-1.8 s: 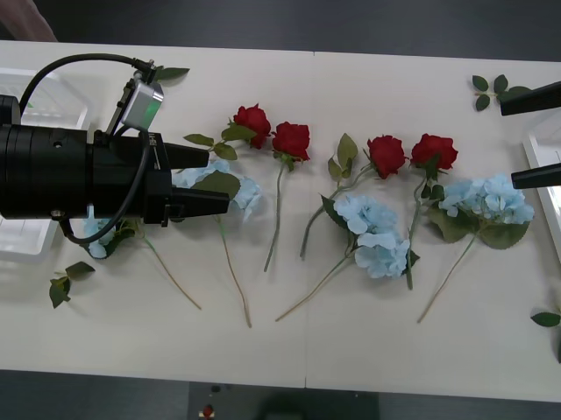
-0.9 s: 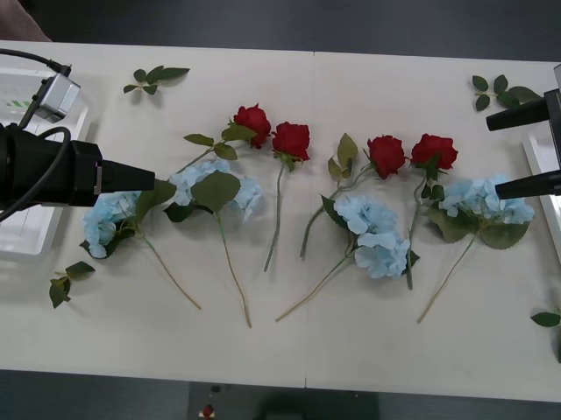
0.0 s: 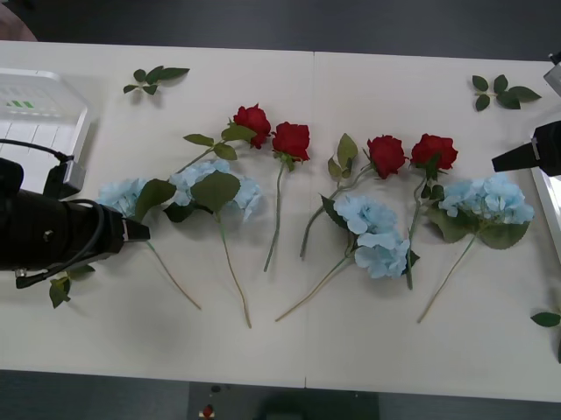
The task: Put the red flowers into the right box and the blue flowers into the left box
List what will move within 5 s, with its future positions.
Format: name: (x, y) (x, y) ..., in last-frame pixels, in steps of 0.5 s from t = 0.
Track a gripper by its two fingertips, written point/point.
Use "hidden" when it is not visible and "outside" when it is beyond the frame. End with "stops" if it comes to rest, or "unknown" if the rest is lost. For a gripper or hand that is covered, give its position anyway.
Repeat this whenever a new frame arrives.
blue hydrangea flower: (132, 227) (132, 227) (132, 227) (134, 227) (131, 227) (128, 227) (124, 226) stops
blue hydrangea flower: (479, 225) (479, 225) (479, 225) (479, 225) (479, 225) (478, 224) (476, 222) (474, 220) (496, 190) (518, 142) (471, 99)
robot's left gripper: (144, 235)/(95, 252) (152, 227)/(106, 245) (157, 233)/(111, 249) (160, 238)/(115, 250) (156, 236)/(120, 246) (137, 240)/(136, 240) (122, 223)/(122, 223) (73, 176)/(61, 179) (111, 196)/(56, 204) (139, 219)/(90, 231) (157, 232)/(111, 242)
robot's right gripper: (499, 163)/(538, 156) (499, 163)/(547, 178) (487, 201)/(530, 233) (474, 225)/(513, 258) (441, 240)/(483, 268) (441, 241)/(481, 269) (433, 251)/(467, 274) (447, 261)/(447, 261) (475, 236)/(475, 236) (520, 195)/(520, 195) (502, 161)/(502, 161)

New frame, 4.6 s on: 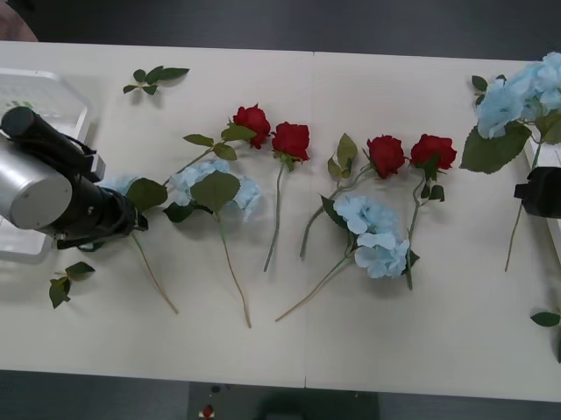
blue hydrangea flower: (121, 225) (122, 223) (124, 220) (98, 195) (54, 153) (10, 112) hidden hidden (12, 141) stops
blue hydrangea flower: (522, 131) (458, 91) (394, 51) (339, 40) (290, 48) (242, 57) (234, 57) stops
robot's left gripper: (144, 227)/(94, 237) (158, 229)/(113, 240) (147, 229)/(111, 239) (128, 231)/(128, 231) (110, 220)/(110, 220) (10, 127)/(9, 127) outside outside (47, 66)/(6, 87) (137, 89)/(120, 116) (209, 85)/(195, 108)
robot's right gripper: (520, 190)/(520, 190) (493, 150)/(493, 150) (414, 90)/(414, 90) (336, 65)/(336, 65) (257, 57)/(258, 57) (234, 42)/(235, 42) (225, 30)/(225, 30) stops

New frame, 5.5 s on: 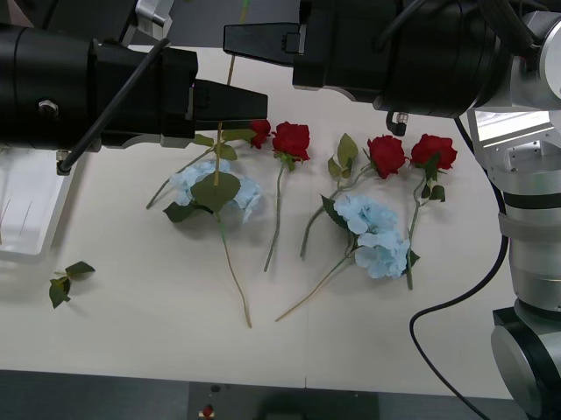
blue hydrangea flower: (231, 57) (231, 58) (139, 53) (46, 48) hidden hidden (3, 175) (4, 180) (6, 185) stops
robot's left gripper: (259, 108)/(247, 117) (244, 116)/(244, 116) (231, 100)/(230, 101) (74, 68)/(74, 68) outside outside outside outside outside (28, 156)/outside (97, 138)/(49, 118)
robot's right gripper: (224, 31)/(224, 31) (223, 31)/(224, 32) (212, 20)/(233, 40) (210, 19)/(234, 41) (247, 71)/(272, 80) (325, 107)/(353, 115) (405, 150)/(449, 164) (435, 181)/(484, 197) (421, 189)/(469, 199) (405, 188)/(450, 197) (403, 193)/(443, 201)

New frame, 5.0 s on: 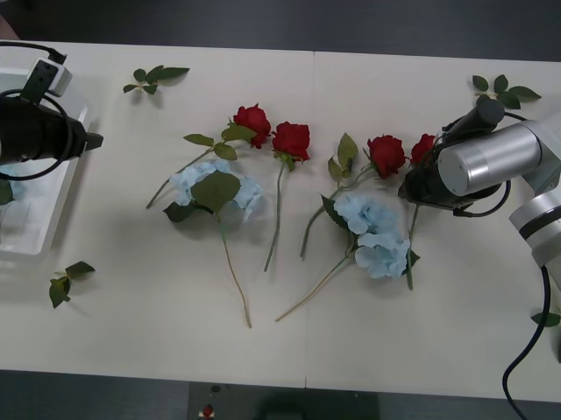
red rose: (430, 187) (434, 189) (502, 160) (557, 136) hidden hidden hidden hidden hidden hidden hidden
red rose: (224, 144) (224, 144) (224, 144) (224, 145) (224, 145) (218, 141) (195, 136) (151, 162) (126, 195) stops
blue hydrangea flower: (216, 210) (216, 210) (222, 216) (226, 220) stops
robot's left gripper: (97, 138)/(49, 118) (173, 153)/(131, 131) (197, 178)/(160, 154) (200, 188)/(163, 169) (196, 186)/(170, 173) (187, 183)/(183, 181) (172, 180)/(171, 180) (106, 210)/(106, 210) (82, 237)/(69, 228) (110, 227)/(81, 205) (156, 203)/(127, 183)
robot's right gripper: (403, 193)/(443, 201) (421, 197)/(423, 198) (477, 175)/(478, 175) outside outside outside outside outside (520, 217)/outside (435, 235)/(485, 270) (392, 250)/(440, 288)

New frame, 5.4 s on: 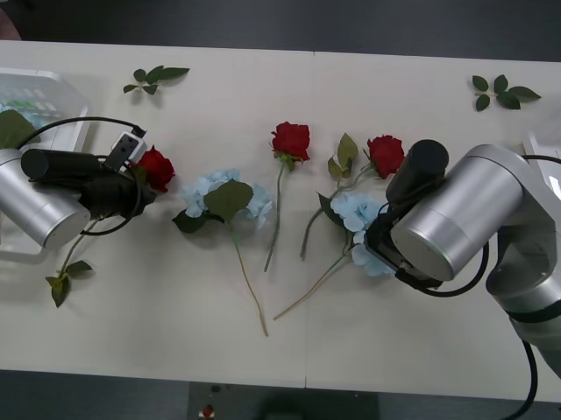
red rose: (126, 195) (127, 199) (128, 204) (125, 175) (162, 100) (255, 66) (344, 49) (370, 52) stops
green leaf sprig: (66, 282) (71, 285) (79, 290) (106, 298) (112, 299) stops
robot's left gripper: (152, 196)/(122, 179) (156, 197)/(131, 181) (147, 190)/(146, 189) (137, 169)/(137, 169) (166, 73)/(166, 73) outside outside outside stops
robot's right gripper: (370, 243)/(417, 277) (337, 254)/(378, 289) (313, 259)/(350, 293) (310, 258)/(345, 292) (311, 255)/(347, 289) (356, 242)/(408, 257) (422, 244)/(473, 236) (485, 251)/(518, 226) (481, 203)/(490, 183) (395, 133)/(411, 132) (333, 126)/(351, 130)

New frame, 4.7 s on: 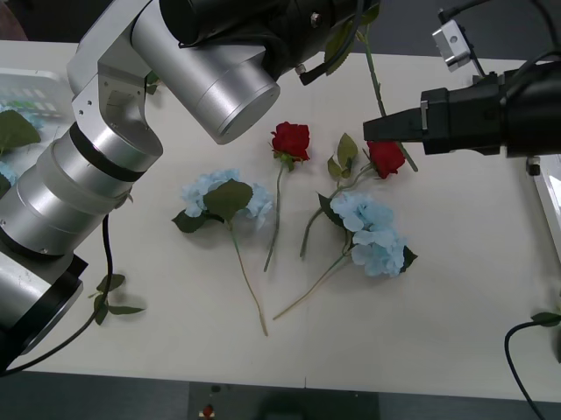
red rose: (370, 52) (369, 52) (370, 52) (381, 55) (467, 60) hidden hidden hidden hidden hidden hidden
robot's left gripper: outside outside outside outside outside (271, 70)/(221, 99) (203, 215)/(156, 230) (198, 250)/(148, 257) (238, 243)/(190, 245) (251, 244)/(206, 241) (240, 253)/(220, 251)
robot's right gripper: (367, 129)/(386, 133) (340, 122)/(349, 124) (346, 118)/(347, 118) (359, 123)/(360, 123) (447, 131)/(448, 131) outside outside outside outside outside (513, 199)/outside

